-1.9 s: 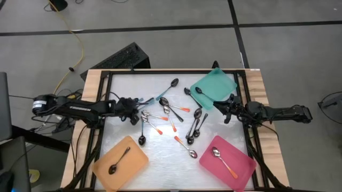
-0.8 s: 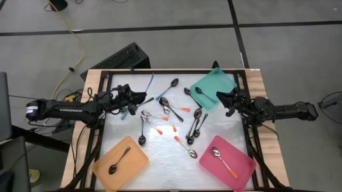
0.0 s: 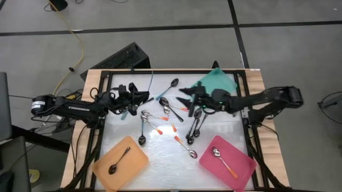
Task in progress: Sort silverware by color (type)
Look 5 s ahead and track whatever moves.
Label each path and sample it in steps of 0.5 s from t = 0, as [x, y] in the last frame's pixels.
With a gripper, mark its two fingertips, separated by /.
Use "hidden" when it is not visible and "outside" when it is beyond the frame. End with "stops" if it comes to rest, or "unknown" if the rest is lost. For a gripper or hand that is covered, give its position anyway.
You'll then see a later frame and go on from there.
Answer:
black spoon with teal handle: [150, 86] [150, 89] [150, 91] [150, 92] [151, 93] [152, 93] [161, 86] [195, 75] hidden hidden hidden
robot's left gripper: [149, 93]/[149, 93] [150, 96]/[150, 96] [150, 97]/[150, 97] [150, 96]/[150, 96] [152, 98]/[152, 98] [152, 97]/[152, 97] [154, 97]/[155, 98] [155, 101]/[156, 103] stops
robot's right gripper: [175, 97]/[178, 90] [150, 100]/[152, 91] [148, 98]/[149, 89] [148, 97]/[149, 90] [148, 95]/[149, 91] [149, 96]/[149, 95] [159, 86]/[159, 86] [198, 75]/[198, 74] [210, 81]/[210, 81] [215, 90]/[215, 90] [217, 91]/[217, 91]

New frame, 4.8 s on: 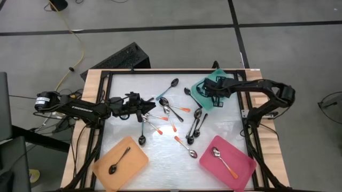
silver spoon with orange handle: [154, 116] [154, 116] [154, 116] [154, 116] [154, 116] [154, 116] [154, 116] [155, 113] [155, 109] [156, 105] [158, 99]
robot's left gripper: [156, 104]/[156, 105] [155, 103]/[156, 104] [155, 102]/[156, 103] [155, 104]/[156, 110] [148, 113]/[149, 118] [149, 111]/[149, 117] [156, 111]/[156, 118] [154, 116]/[154, 121] [155, 117]/[155, 117] [158, 108]/[158, 108] [158, 97]/[158, 97]
robot's right gripper: [217, 92]/[217, 92] [215, 92]/[215, 91] [212, 90]/[214, 87] [205, 88]/[207, 84] [202, 102]/[203, 98] [197, 110]/[199, 106] [193, 113]/[194, 109] [192, 114]/[193, 110] [190, 113]/[191, 109] [186, 112]/[187, 108] [194, 119]/[194, 114]

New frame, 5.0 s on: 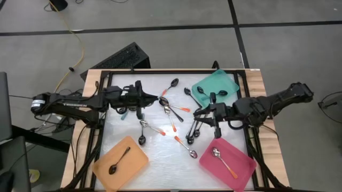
silver spoon with orange handle: [158, 99] [163, 104] [168, 109] [170, 110] [170, 109] [170, 108] [170, 107] [170, 107] [174, 106] [180, 104] [195, 121]
robot's left gripper: [158, 97]/[158, 97] [162, 103]/[162, 103] [169, 110]/[169, 110] [171, 109]/[171, 109] [170, 108]/[170, 108] [171, 108]/[171, 108] [171, 108]/[171, 108] [171, 108]/[171, 108] [172, 108]/[172, 109] [172, 106]/[173, 112] [172, 107]/[173, 112]
robot's right gripper: [194, 119]/[194, 114] [184, 120]/[185, 115] [173, 113]/[175, 105] [172, 110]/[175, 100] [170, 107]/[172, 97] [169, 104]/[170, 101] [169, 104]/[169, 104] [169, 104]/[169, 102] [170, 101]/[170, 101] [177, 98]/[178, 98] [193, 115]/[193, 115]

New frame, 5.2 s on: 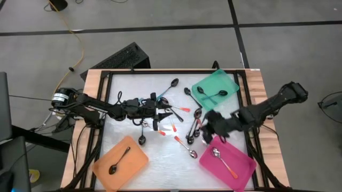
silver spoon with orange handle: [203, 132] [224, 160] [230, 164] [231, 166] stops
robot's left gripper: [172, 107]/[173, 112] [172, 107]/[173, 113] [172, 108]/[172, 113] [172, 108]/[172, 113] [171, 108]/[172, 113] [163, 101]/[163, 106] [150, 98]/[150, 104] [143, 98]/[144, 103] [138, 100]/[140, 105] [140, 102]/[143, 107] [144, 100]/[147, 104]
robot's right gripper: [199, 130]/[199, 130] [218, 154]/[218, 154] [224, 160]/[225, 159] [221, 157]/[224, 154] [214, 145]/[216, 142] [204, 124]/[206, 120] [193, 130]/[193, 125] [201, 123]/[200, 118] [202, 120]/[203, 115] [198, 124]/[198, 119] [198, 126]/[198, 121]

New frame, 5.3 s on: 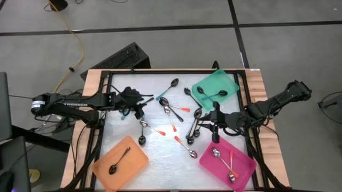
robot's left gripper: [144, 99]/[146, 104] [150, 106]/[151, 111] [142, 101]/[144, 105] [146, 100]/[148, 104] [142, 100]/[145, 104] [138, 103]/[141, 107] [140, 106]/[140, 106] [145, 101]/[145, 101] [146, 100]/[146, 100] [145, 105]/[145, 105] [143, 108]/[143, 108]

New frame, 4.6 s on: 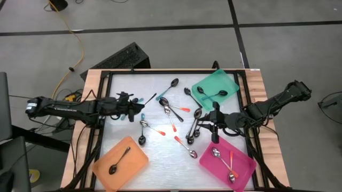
all-black spoon: [145, 105] [143, 111] [141, 118] [135, 132] [125, 149] [121, 162] [123, 166] [122, 169] stops
robot's left gripper: [144, 106]/[144, 106] [142, 108]/[142, 108] [141, 113]/[141, 113] [133, 137]/[133, 137] [120, 151]/[120, 151] [121, 162]/[121, 162] [122, 164]/[123, 164] [124, 158]/[127, 161] [133, 120]/[136, 124] [143, 114]/[143, 120] [136, 98]/[136, 104]
robot's right gripper: [197, 125]/[198, 120] [197, 125]/[198, 120] [197, 125]/[198, 120] [197, 125]/[198, 120] [197, 125]/[198, 120] [198, 125]/[198, 120] [198, 125]/[198, 120] [197, 123]/[198, 118] [193, 117]/[194, 112] [194, 112]/[194, 107] [217, 102]/[217, 97]

